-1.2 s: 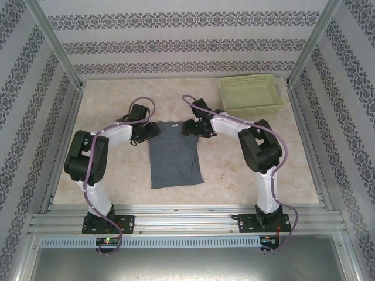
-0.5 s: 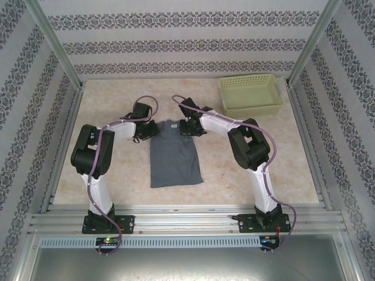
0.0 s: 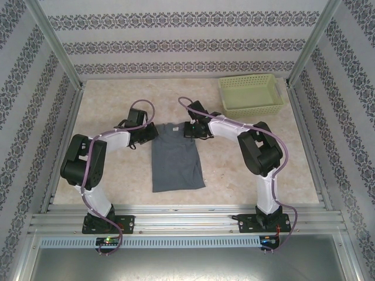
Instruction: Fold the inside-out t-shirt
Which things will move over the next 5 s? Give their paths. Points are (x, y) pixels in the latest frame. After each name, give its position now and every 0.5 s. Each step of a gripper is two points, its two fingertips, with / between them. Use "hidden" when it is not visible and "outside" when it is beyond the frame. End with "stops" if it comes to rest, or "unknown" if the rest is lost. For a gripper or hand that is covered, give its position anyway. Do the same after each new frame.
dark gray t-shirt: (176, 159) (170, 105) (172, 130) (168, 135) (165, 132) (161, 132) (159, 133) (159, 133) (160, 132) (160, 132) (155, 128)
robot's left gripper: (155, 133)/(156, 133) (144, 85)/(145, 85) (157, 137)/(158, 136) (146, 133)/(147, 133) (141, 131)/(142, 131) (137, 139)/(139, 137) (125, 136)/(130, 130) (133, 134)/(136, 131) (127, 132)/(132, 127) (153, 141)/(168, 138) (152, 142)/(165, 140)
robot's right gripper: (189, 133)/(189, 133) (184, 78)/(184, 78) (190, 136)/(190, 136) (180, 120)/(180, 120) (178, 120)/(178, 120) (169, 119)/(173, 118) (172, 113)/(182, 110) (168, 115)/(175, 113) (176, 115)/(186, 113) (196, 132)/(210, 129) (213, 139)/(228, 139)

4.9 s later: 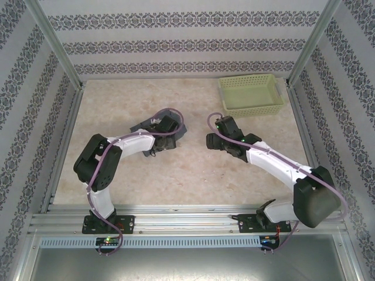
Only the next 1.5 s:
dark gray t-shirt: (159, 131) (136, 115) (119, 108) (115, 107)
robot's left gripper: (156, 144)/(169, 143) (132, 126)/(143, 123) (104, 122)/(115, 118) (98, 136)/(117, 127)
robot's right gripper: (211, 139)/(226, 139) (217, 138)/(232, 138) (223, 137)/(239, 139) (242, 135)/(263, 138)

